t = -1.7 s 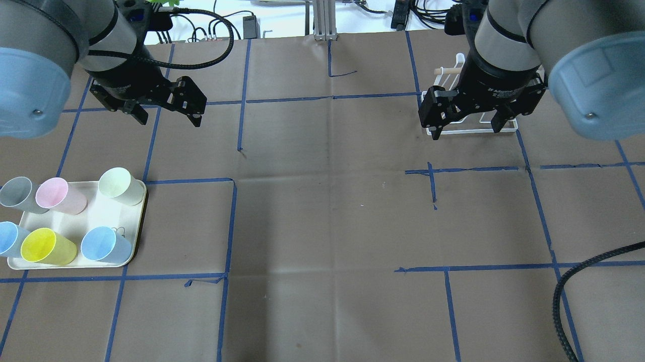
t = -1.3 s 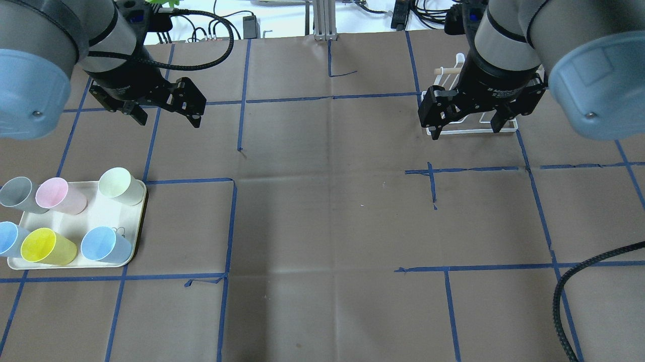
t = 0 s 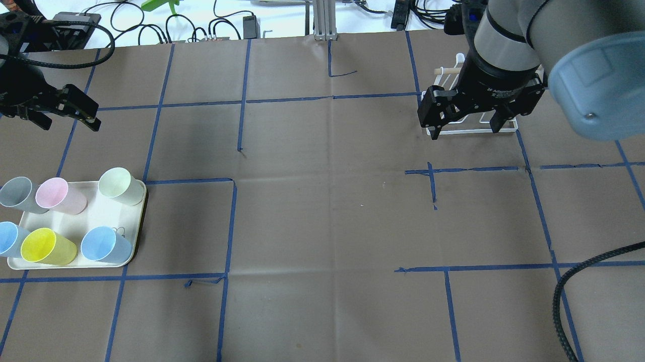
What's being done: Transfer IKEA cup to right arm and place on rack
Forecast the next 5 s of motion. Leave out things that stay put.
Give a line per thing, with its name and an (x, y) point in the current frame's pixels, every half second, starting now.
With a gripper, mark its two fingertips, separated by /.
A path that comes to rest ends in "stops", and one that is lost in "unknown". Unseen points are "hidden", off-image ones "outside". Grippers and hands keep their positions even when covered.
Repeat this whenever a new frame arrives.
pale white cup: (121, 186) (121, 186) (121, 186) (121, 186) (121, 186) (121, 188) (116, 187) (90, 168) (92, 138) (100, 108) (125, 83)
robot's left gripper: (50, 124)/(97, 126) (58, 135)/(100, 137) (94, 157)/(130, 159) (113, 178)/(147, 179) (113, 187)/(147, 187) (116, 188)/(143, 188) (125, 185)/(127, 185) (101, 164)/(103, 164) (69, 124)/(71, 124) (90, 99)/(91, 99) (143, 74)/(144, 74)
robot's right gripper: (435, 135)/(490, 130) (434, 135)/(489, 129) (434, 135)/(489, 130) (434, 135)/(489, 130) (434, 135)/(489, 129) (434, 135)/(488, 130) (432, 137)/(486, 132) (432, 132)/(486, 126) (428, 82)/(483, 77) (388, 43)/(434, 59) (366, 19)/(393, 58)

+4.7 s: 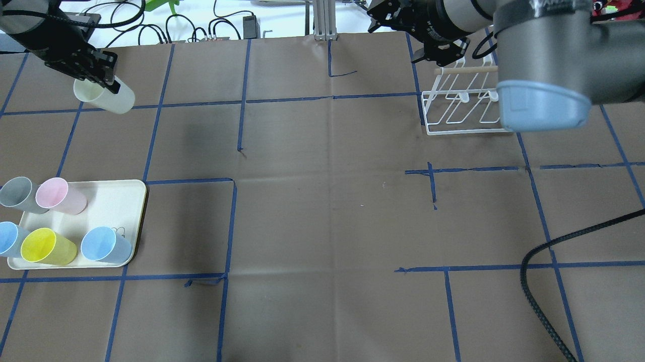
pale white cup: (104, 94) (147, 75) (213, 62) (258, 67) (293, 78) (301, 80) (308, 82) stops
robot's left gripper: (113, 89)/(114, 89) (167, 64)/(168, 64) (228, 65)/(229, 65) (275, 87)/(276, 87) (298, 92)/(299, 93) (312, 97)/(313, 97) stops
robot's right gripper: (373, 30)/(412, 58) (368, 13)/(384, 58) (361, 14)/(364, 62) (329, 40)/(334, 87) (327, 60)/(332, 103) (343, 54)/(343, 97) (354, 58)/(350, 100) (346, 64)/(343, 106) (336, 63)/(334, 104) (328, 61)/(327, 102) (322, 60)/(321, 100)

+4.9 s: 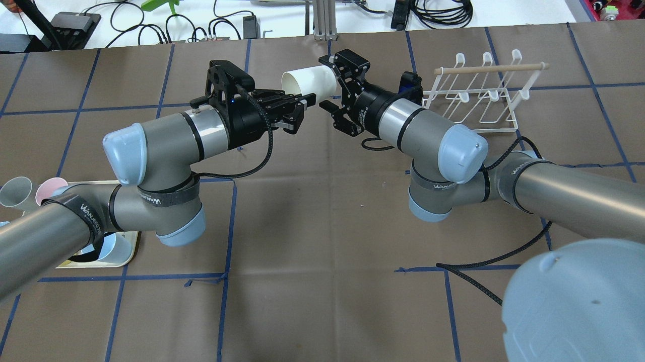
pale white cup: (308, 82) (308, 82) (308, 82) (308, 82) (308, 82) (307, 81) (306, 80) (306, 77) (313, 69) (343, 45) (385, 28)
robot's left gripper: (313, 97)/(314, 98) (313, 97)/(314, 98) (313, 97)/(314, 97) (313, 97)/(314, 97) (313, 95)/(314, 95) (313, 95)/(314, 95) (309, 87)/(317, 92) (294, 77)/(320, 93) (254, 64)/(285, 80) (210, 56)/(240, 64) (191, 50)/(226, 49)
robot's right gripper: (323, 60)/(323, 101) (319, 59)/(319, 99) (314, 60)/(314, 100) (313, 60)/(313, 98) (312, 59)/(312, 96) (310, 61)/(309, 92) (308, 61)/(308, 90) (309, 59)/(309, 89) (322, 40)/(321, 70) (352, 10)/(357, 36) (380, 3)/(400, 13)

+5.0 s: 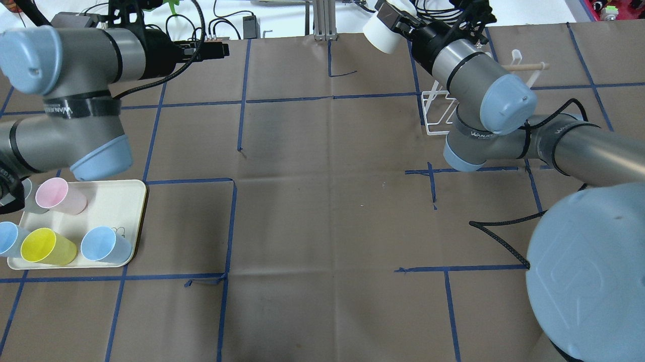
pale white cup: (387, 27) (425, 22) (462, 24) (467, 29) (468, 34) (465, 39) (462, 47) (453, 73) stops
robot's left gripper: (191, 50)/(226, 49) (181, 63)/(222, 57) (152, 101)/(201, 94) (144, 120)/(195, 114) (107, 160)/(157, 152) (64, 208)/(113, 202) (41, 233)/(89, 228) (55, 236)/(99, 232) (75, 240)/(116, 238) (90, 246)/(127, 244) (94, 247)/(130, 244)
robot's right gripper: (381, 3)/(402, 13) outside (450, 7)/(477, 5) (456, 15)/(482, 13) (455, 22)/(480, 21) (453, 28)/(477, 27) (450, 35)/(474, 34) (447, 36)/(477, 35) (447, 28)/(481, 26) (441, 4)/outside outside

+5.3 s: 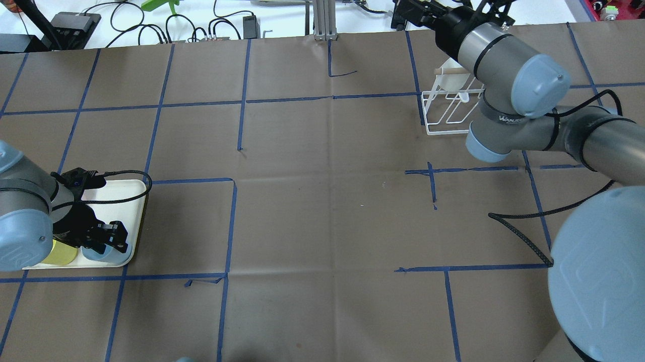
light blue cup: (106, 245) (99, 245) (68, 219) (42, 180) (57, 135) (126, 81) (179, 57) (217, 43) (270, 49) (297, 54) (303, 56)
robot's left gripper: (100, 248)/(126, 247) (109, 245)/(110, 245) (84, 222)/(85, 222) (38, 173)/(39, 173) (69, 126)/(70, 126) (131, 78)/(132, 78) (183, 53)/(183, 54) (240, 55)/(240, 55) (282, 62)/(283, 62) (305, 69)/(306, 70) (308, 70)/(309, 70)
robot's right gripper: outside/(429, 4) outside/(403, 13) outside/(392, 24) outside/(382, 29) outside/(367, 31) (361, 1)/(362, 43) (358, 9)/(360, 50) (351, 14)/(355, 54) (343, 22)/(347, 62) (339, 29)/(341, 68) (336, 34)/(338, 73)

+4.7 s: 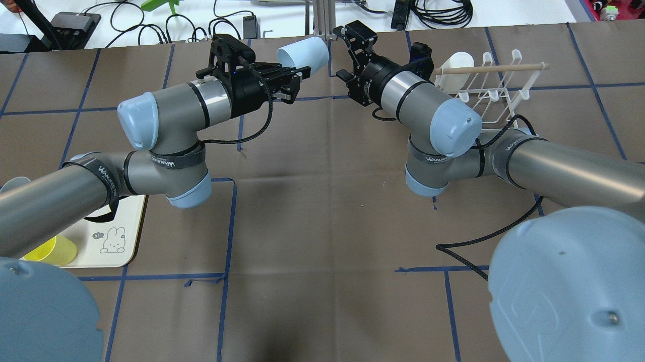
robot's right gripper: (337, 31)/(340, 71) (333, 34)/(335, 73) (325, 34)/(328, 72) (319, 32)/(322, 71) (313, 28)/(315, 67) (311, 29)/(314, 68) (309, 32)/(312, 71) (302, 35)/(305, 73) (301, 36)/(303, 71) stops

